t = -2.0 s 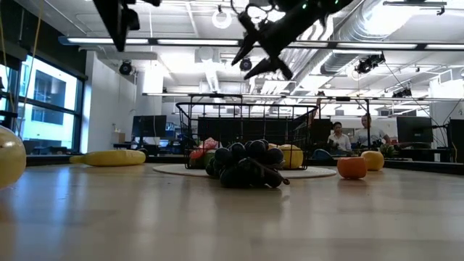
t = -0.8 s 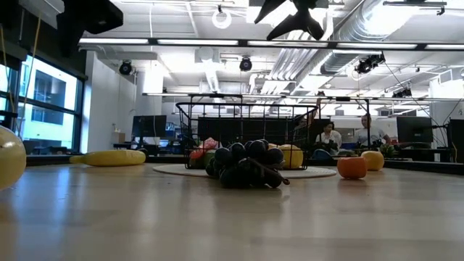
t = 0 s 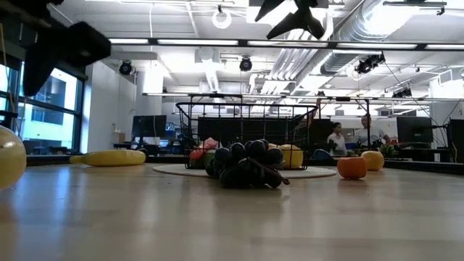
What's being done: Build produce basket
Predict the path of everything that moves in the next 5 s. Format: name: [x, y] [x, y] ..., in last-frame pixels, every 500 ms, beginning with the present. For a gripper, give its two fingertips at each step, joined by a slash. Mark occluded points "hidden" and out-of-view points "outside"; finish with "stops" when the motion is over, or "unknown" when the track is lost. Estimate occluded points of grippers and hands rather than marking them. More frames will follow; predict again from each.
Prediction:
yellow mango: [3, 157] [6, 157] [16, 151] [34, 143] [127, 104] [199, 65] [223, 52] [229, 46] [231, 42] stops
robot's left gripper: [51, 104]/outside [41, 153]/outside [35, 172]/outside [42, 163]/outside [134, 122]/[118, 112] [192, 84]/[189, 74] [218, 61]/[220, 56] [220, 58]/[225, 51] [222, 52]/[228, 45] stops
robot's right gripper: [256, 22]/[267, 36] [260, 27]/[271, 41] [262, 30]/[273, 44] [263, 29]/[274, 43] [269, 11]/[279, 26] [270, 12]/[280, 25] [269, 18]/[279, 30] [260, 3]/[270, 21] [237, 9]/[246, 26] [227, 27]/[238, 43] [230, 31]/[237, 41]

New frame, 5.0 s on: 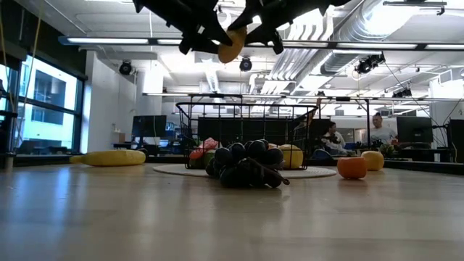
yellow mango: [232, 43] [252, 73] [262, 106] [270, 127] [270, 131] [270, 135] stops
robot's left gripper: [222, 51]/[230, 44] [210, 56]/[221, 51] [198, 70]/[211, 63] [184, 81]/[198, 76] [172, 89]/[186, 84] [150, 96]/[165, 94] [139, 97]/[153, 95] [127, 96]/[136, 95] [99, 107]/[106, 110] [103, 108]/[109, 111] [111, 103]/[112, 104]
robot's right gripper: [230, 31]/[237, 41] [245, 60]/[252, 66] [254, 99]/[256, 100] [261, 124]/[263, 121] [265, 128]/[268, 124] [266, 118]/[270, 113] [274, 89]/[285, 90] [286, 78]/[303, 88] [287, 68]/[307, 82] [306, 66]/[333, 79] [323, 105]/[355, 109]

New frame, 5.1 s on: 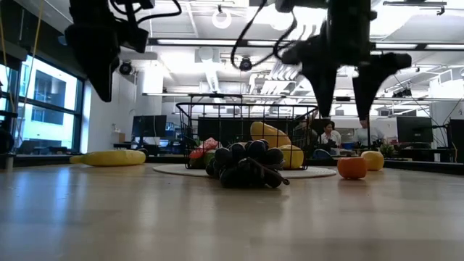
orange tangerine: [352, 167] [352, 167] [349, 159] [345, 147] [298, 101] [250, 77] [239, 92] [240, 117] [241, 138] hidden hidden
robot's left gripper: [110, 103]/[110, 103] [108, 102]/[107, 101] [107, 102]/[106, 101] [107, 102]/[106, 101] [108, 102]/[109, 102] [108, 104]/[115, 104] [106, 107]/[118, 106] [103, 108]/[117, 105] [100, 108]/[117, 104] [96, 108]/[116, 107] [98, 112]/[114, 115]
robot's right gripper: [327, 117]/[360, 118] [338, 158]/[370, 150] [347, 174]/[373, 164] [359, 171]/[372, 166] [291, 101]/[302, 104] [245, 71]/[251, 75] [237, 103]/[240, 107] [243, 128]/[245, 132] [244, 128]/[246, 134] [249, 129]/[251, 135] [250, 129]/[253, 135]

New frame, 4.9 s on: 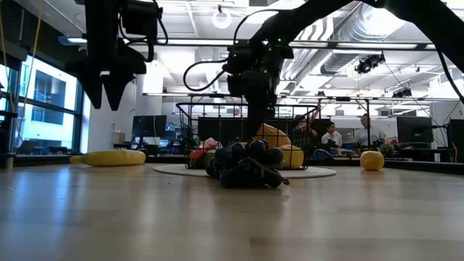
yellow banana: [110, 158] [110, 158] [110, 158] [111, 153] [123, 130] [145, 90] [161, 52] [160, 26] [160, 4] hidden hidden
robot's left gripper: [97, 109]/[114, 111] [92, 139]/[107, 142] [91, 156]/[104, 160] [96, 164]/[100, 167] [111, 136]/[113, 139] [129, 97]/[128, 101] [141, 61]/[137, 67] [148, 33]/[142, 40] [149, 6]/[144, 15] outside outside
robot's right gripper: [250, 129]/[253, 135] [247, 116]/[251, 122] [245, 114]/[251, 120] [245, 114]/[251, 120] [236, 92]/[241, 100] [229, 62]/[235, 71] [230, 42]/[237, 55] [223, 20]/[229, 37] outside outside outside

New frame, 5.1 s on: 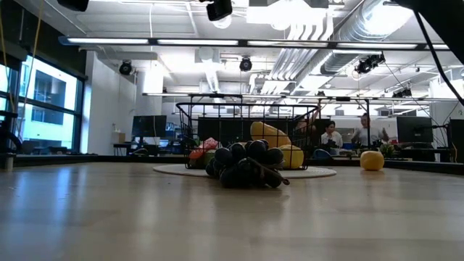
yellow banana: hidden hidden hidden hidden [154, 1] [176, 3] [204, 18] [215, 42] [222, 68] [228, 93] [222, 110]
robot's left gripper: outside outside outside outside outside outside/[151, 0] [155, 10]/[162, 22] [154, 44]/[164, 51] [148, 54]/[159, 61] [145, 57]/[157, 63] [143, 57]/[155, 64]
robot's right gripper: outside outside outside outside outside outside/[180, 3] [203, 14]/[205, 24] [224, 45]/[226, 53] [231, 62]/[234, 67] [231, 98]/[234, 103] [223, 113]/[228, 118]

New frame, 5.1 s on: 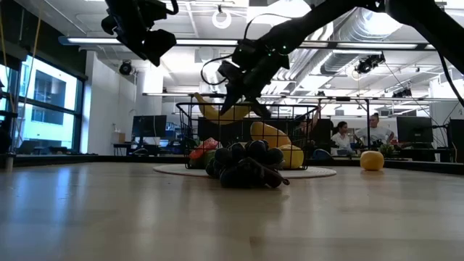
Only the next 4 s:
yellow banana: [220, 113] [217, 115] [226, 145] stops
robot's left gripper: [143, 57]/[155, 64] [144, 57]/[155, 64] [145, 58]/[155, 65] [146, 58]/[154, 67] [151, 76]/[156, 82] [159, 78]/[164, 82] [158, 79]/[164, 82] [158, 78]/[164, 82] [162, 77]/[168, 80]
robot's right gripper: [222, 115]/[227, 120] [216, 116]/[224, 124] [215, 115]/[227, 126] [222, 93]/[234, 104] [245, 81]/[259, 88] [286, 87]/[302, 87] [324, 89]/[339, 84] [361, 92]/[380, 90] [365, 108]/[387, 107]

